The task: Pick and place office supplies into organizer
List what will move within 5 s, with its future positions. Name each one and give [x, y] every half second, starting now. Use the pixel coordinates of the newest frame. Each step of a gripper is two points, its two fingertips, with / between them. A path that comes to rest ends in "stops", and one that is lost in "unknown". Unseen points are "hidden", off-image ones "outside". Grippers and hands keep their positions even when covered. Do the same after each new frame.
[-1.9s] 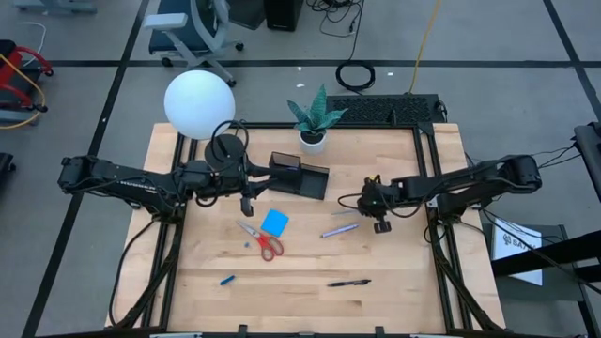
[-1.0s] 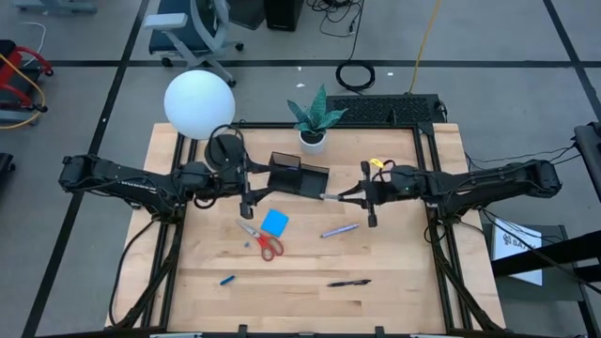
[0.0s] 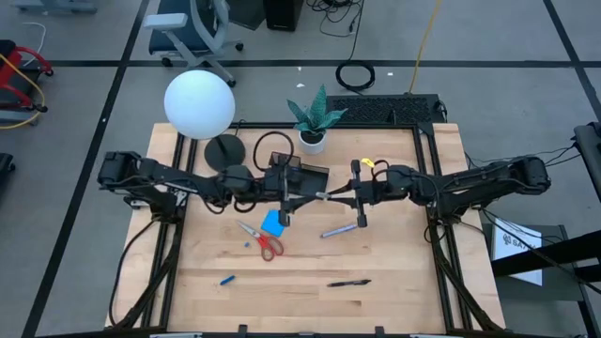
grey pen: [323, 196] [323, 196] [323, 196] [323, 195] [323, 194] [323, 197] [323, 200] [322, 205] [322, 208] [322, 210] [325, 205]
robot's left gripper: [317, 178]/[318, 197] [321, 182]/[321, 200] [323, 185]/[322, 200] [331, 187]/[331, 199] [331, 191]/[331, 195] [331, 195]/[331, 198] [331, 193]/[331, 195] [330, 199]/[330, 201] [331, 203]/[330, 205] stops
robot's right gripper: [327, 197]/[326, 195] [327, 197]/[326, 195] [327, 197]/[326, 195] [327, 197]/[326, 195] [327, 199]/[326, 195] [332, 207]/[332, 199] [338, 218]/[338, 208] [332, 217]/[332, 219] [323, 226]/[325, 233] [316, 225]/[317, 230] [317, 228]/[317, 228]

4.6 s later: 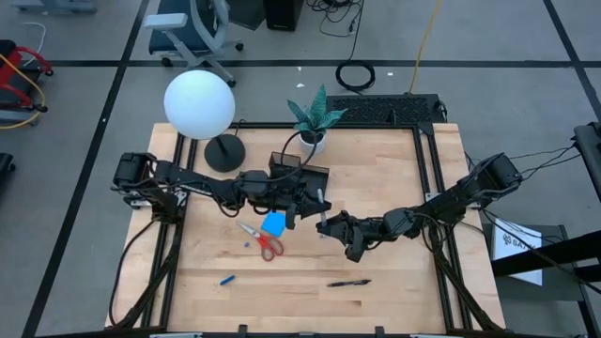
grey pen: [322, 210] [326, 204] [330, 198] [337, 182] [333, 175] [321, 166] [306, 161] [300, 161] [297, 162] [294, 164] [292, 167]
robot's left gripper: [331, 205]/[330, 207] [331, 206]/[330, 208] [331, 199]/[330, 211] [327, 189]/[328, 202] [308, 172]/[311, 185] [272, 159]/[275, 171] stops
robot's right gripper: [316, 227]/[317, 230] [317, 228]/[317, 228] [320, 214]/[320, 214] [328, 193]/[328, 192] [324, 174]/[324, 172] [318, 164]/[318, 161] [302, 157]/[302, 155] [294, 152]/[295, 150] [294, 155]/[295, 152] [293, 156]/[295, 145] [304, 182]/[303, 171]

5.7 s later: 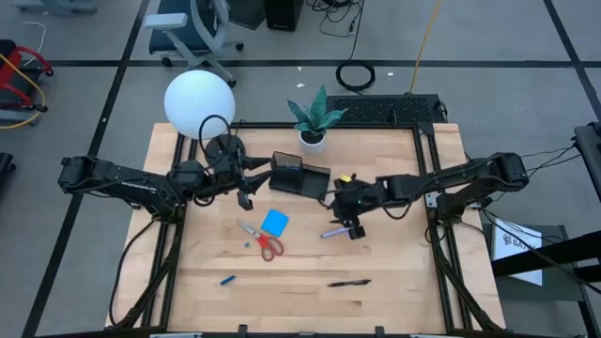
purple pen: [339, 230] [339, 230] [339, 230] [339, 230] hidden hidden hidden [325, 226] [322, 215] [324, 207] [325, 204]
robot's left gripper: [271, 159]/[274, 171] [270, 156]/[273, 168] [270, 156]/[273, 168] [270, 156]/[273, 168] [270, 156]/[273, 168] [270, 156]/[273, 168] [270, 156]/[273, 168] [270, 156]/[273, 168] [272, 159]/[275, 171] [278, 172]/[280, 186] [281, 172]/[283, 191]
robot's right gripper: [330, 220]/[327, 209] [342, 224]/[340, 213] [343, 231]/[341, 221] [338, 235]/[336, 225] [339, 235]/[337, 228] [341, 233]/[341, 232] [340, 232]/[339, 231] [324, 228]/[323, 227] [318, 216]/[317, 214] [323, 206]/[322, 205] [322, 203]/[322, 201]

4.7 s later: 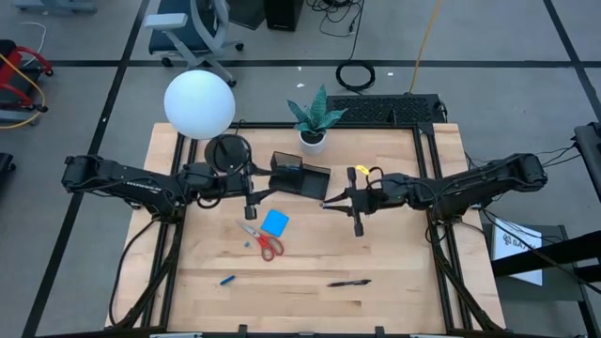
robot's left gripper: [280, 174]/[282, 188] [289, 175]/[290, 196] [312, 186]/[311, 206] [327, 189]/[325, 210] [332, 190]/[330, 208] [331, 200]/[331, 205] [331, 199]/[331, 203] [331, 189]/[331, 193] [331, 198]/[330, 201] [329, 212]/[329, 215] [329, 211]/[329, 214]
robot's right gripper: [322, 205]/[322, 203] [322, 202]/[322, 200] [324, 201]/[324, 199] [324, 201]/[324, 199] [325, 205]/[325, 204] [325, 205]/[325, 202] [326, 201]/[327, 191] [339, 197]/[341, 188] [344, 195]/[343, 193] [338, 201]/[336, 204] [332, 210]/[330, 215]

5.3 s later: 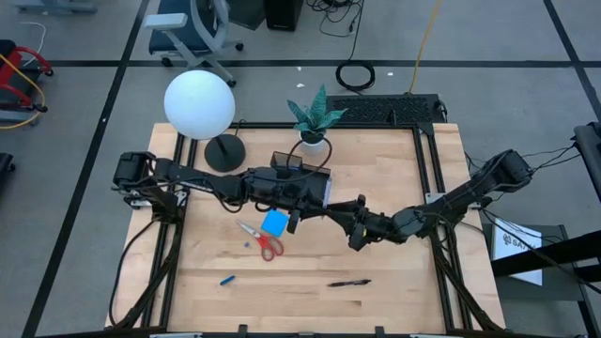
purple pen: [328, 192] [316, 197] [315, 198] [315, 198] [315, 198] [315, 199] [317, 198] [322, 198] [326, 196] [329, 195] [332, 194]
robot's left gripper: [330, 210]/[329, 213] [330, 213]/[329, 216] [329, 215]/[329, 217] [329, 214]/[329, 216] [329, 215]/[329, 217] [329, 215]/[329, 217] [329, 216]/[328, 218] [329, 209]/[328, 218] [326, 199]/[325, 210] [315, 186]/[316, 201] [316, 193]/[316, 208]
robot's right gripper: [326, 205]/[325, 210] [323, 196]/[322, 201] [323, 195]/[321, 200] [319, 201]/[318, 207] [317, 202]/[316, 207] [306, 197]/[306, 203] [305, 195]/[304, 196] [310, 192]/[310, 193] [321, 184]/[321, 184] [332, 177]/[332, 176] [317, 191]/[317, 189]

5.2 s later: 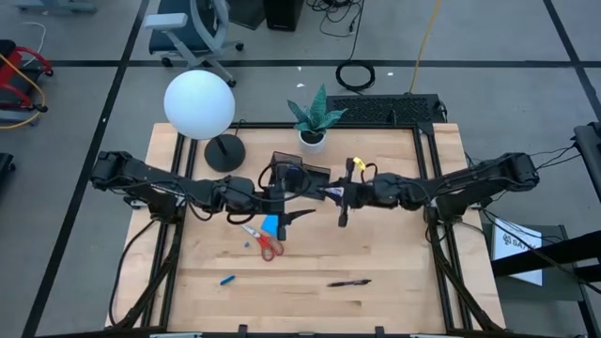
purple pen: [333, 193] [327, 194] [327, 194] [328, 195] [327, 195] [318, 189] [298, 171] [285, 157] [285, 153] [287, 157] [287, 160]
robot's left gripper: [316, 193]/[316, 208] [319, 186]/[321, 200] [336, 191]/[337, 205] [336, 194]/[336, 198] [331, 192]/[331, 195] [320, 186]/[321, 188] [300, 162]/[301, 165] [287, 146]/[288, 148] [288, 143]/[289, 145] [292, 145]/[293, 147] [293, 148]/[294, 150]
robot's right gripper: [314, 189]/[315, 187] [308, 193]/[308, 192] [307, 193]/[307, 192] [307, 195]/[307, 194] [307, 196]/[307, 191] [311, 189]/[312, 183] [322, 182]/[323, 176] [323, 173]/[324, 168] stops

